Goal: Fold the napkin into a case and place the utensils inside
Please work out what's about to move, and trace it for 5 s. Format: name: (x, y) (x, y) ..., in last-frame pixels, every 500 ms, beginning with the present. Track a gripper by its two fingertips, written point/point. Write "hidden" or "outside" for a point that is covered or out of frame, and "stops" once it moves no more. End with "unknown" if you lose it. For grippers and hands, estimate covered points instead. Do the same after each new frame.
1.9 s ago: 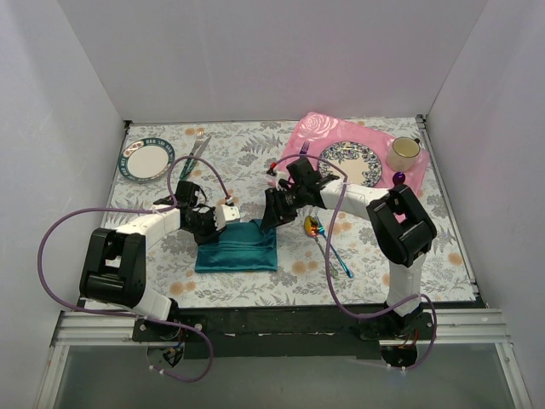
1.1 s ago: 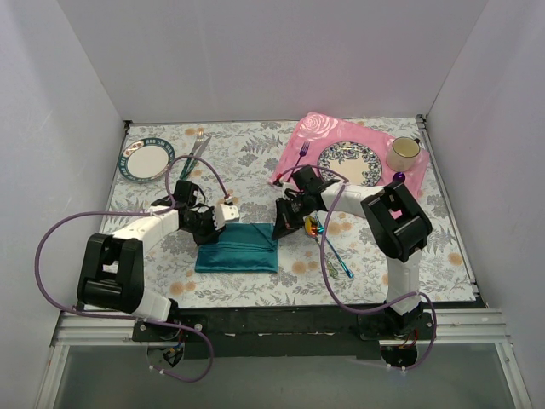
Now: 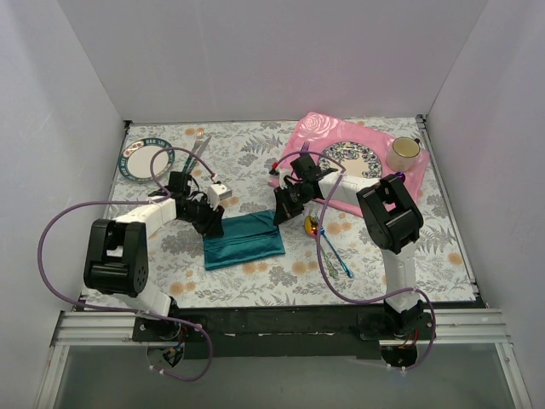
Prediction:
robot's left gripper: (220, 228)/(224, 233) (230, 228)/(234, 241) (233, 233)/(236, 243) (234, 236)/(235, 241) (234, 237)/(235, 239) (237, 234)/(237, 236) (236, 239)/(236, 240) (236, 239)/(236, 240) (236, 239)/(236, 240) (233, 236)/(235, 243) (235, 220)/(237, 221)
robot's right gripper: (275, 223)/(275, 223) (276, 223)/(276, 223) (276, 223)/(276, 223) (275, 223)/(280, 221) (281, 242)/(285, 240) (279, 245)/(281, 244) (279, 244)/(280, 243) (264, 209)/(267, 207) (260, 211)/(266, 210) (265, 217)/(268, 217) (265, 218)/(267, 218)

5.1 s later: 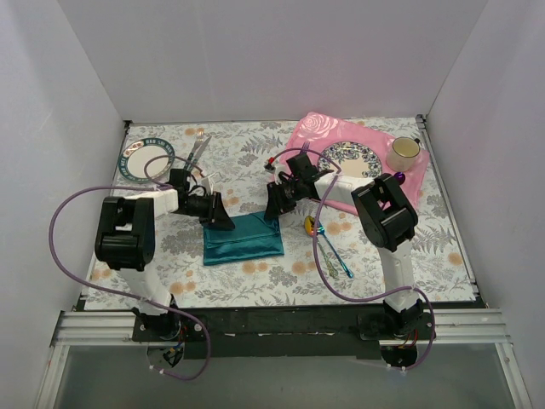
robot's left gripper: (233, 226)/(235, 226) (224, 229)/(225, 225) (223, 229)/(225, 225) (223, 230)/(225, 226) (224, 223)/(227, 217) (235, 224)/(238, 218) (230, 218)/(232, 214) (229, 231)/(229, 230) stops
robot's right gripper: (265, 219)/(267, 218) (265, 218)/(267, 216) (250, 205)/(256, 201) (248, 227)/(257, 229) (251, 226)/(259, 229) (252, 226)/(260, 229) (252, 226)/(259, 228) (247, 208)/(252, 208) (255, 221)/(257, 221) (259, 223)/(261, 223) (264, 233)/(267, 233)

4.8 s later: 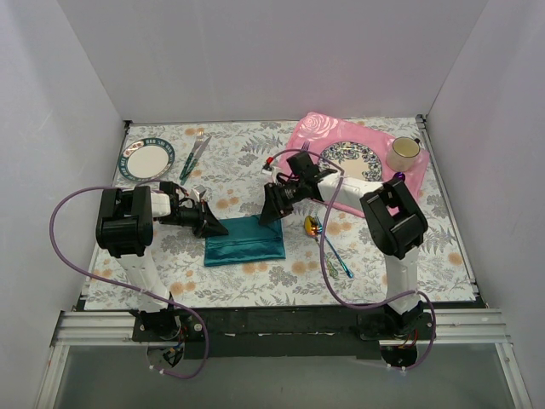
robot's left gripper: (227, 232)/(228, 231) (228, 232)/(228, 231) (224, 219)/(227, 218) (242, 256)/(244, 267) (240, 260)/(240, 263) (235, 256)/(235, 267) (229, 261)/(229, 268) (230, 259)/(230, 261) (231, 250)/(232, 255) (213, 249)/(214, 262) (213, 260)/(213, 263)
robot's right gripper: (259, 224)/(262, 223) (270, 237)/(272, 237) (268, 227)/(270, 227) (269, 233)/(272, 232) (270, 238)/(275, 235) (278, 236)/(279, 221) (275, 246)/(274, 230) (270, 265)/(265, 252) (261, 267)/(256, 253) (256, 266)/(251, 252) (255, 265)/(250, 253)

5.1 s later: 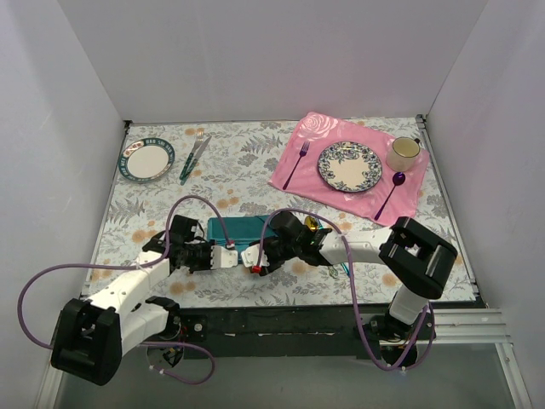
teal cloth napkin: (245, 239) (245, 238) (245, 236) (245, 235) (245, 233) (245, 233) (246, 232) stops
robot's left gripper: (214, 260)/(214, 262) (216, 251)/(216, 252) (215, 248)/(215, 249) (207, 238)/(210, 261) (210, 241)/(210, 262) (214, 242)/(214, 256) (215, 243)/(214, 258) (217, 246)/(217, 252) (217, 245)/(218, 247) (219, 241)/(219, 243) (217, 237)/(217, 239)
robot's right gripper: (255, 266)/(250, 253) (256, 265)/(251, 252) (257, 256)/(256, 253) (255, 247)/(255, 247) (255, 240)/(255, 240) (255, 238)/(255, 238) (255, 231)/(255, 231) (255, 234)/(255, 234) (257, 237)/(257, 233) (258, 253)/(255, 234) (252, 255)/(249, 237)

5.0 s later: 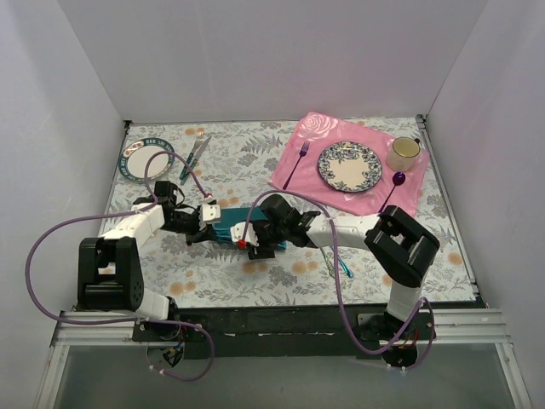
robot's left gripper: (217, 237)/(217, 238) (215, 237)/(215, 239) (214, 237)/(217, 257) (231, 239)/(231, 264) (231, 235)/(233, 261) (222, 237)/(226, 262) (235, 247)/(234, 268) (236, 238)/(237, 256) (237, 245)/(237, 249) (238, 247)/(238, 249) (237, 242)/(237, 244)
robot's right gripper: (252, 255)/(248, 237) (254, 244)/(254, 240) (253, 246)/(253, 246) (252, 247)/(252, 247) (251, 248)/(251, 248) (250, 248)/(250, 248) (249, 246)/(249, 246) (249, 248)/(249, 248) (250, 251)/(250, 248) (265, 249)/(265, 233) (271, 256)/(269, 238)

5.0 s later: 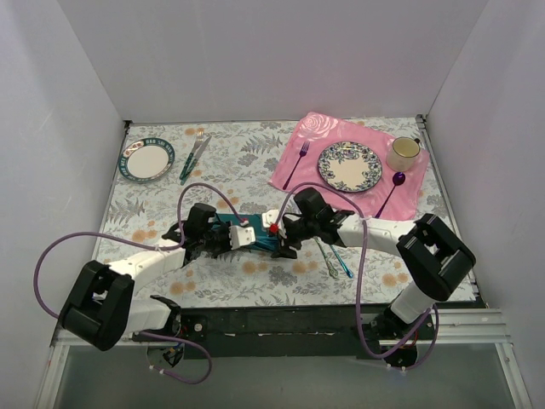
teal cloth napkin: (245, 233) (243, 231) (241, 230) (239, 230) (240, 231) (240, 231) (241, 232) (240, 231) (238, 232) (236, 231) (234, 228)
robot's left gripper: (237, 242)/(237, 244) (236, 243)/(236, 245) (237, 228)/(242, 248) (242, 233)/(245, 253) (250, 239)/(251, 251) (253, 244)/(253, 246) (253, 245)/(254, 247) (251, 240)/(252, 242) (251, 241)/(251, 243) (249, 243)/(249, 244) (247, 238)/(248, 239)
robot's right gripper: (270, 256)/(268, 238) (266, 248)/(266, 244) (261, 240)/(261, 240) (261, 243)/(261, 243) (262, 244)/(262, 244) (262, 245)/(262, 245) (270, 231)/(272, 224) (266, 218)/(268, 213) (260, 222)/(261, 219) (258, 220)/(260, 213) (261, 227)/(263, 218)

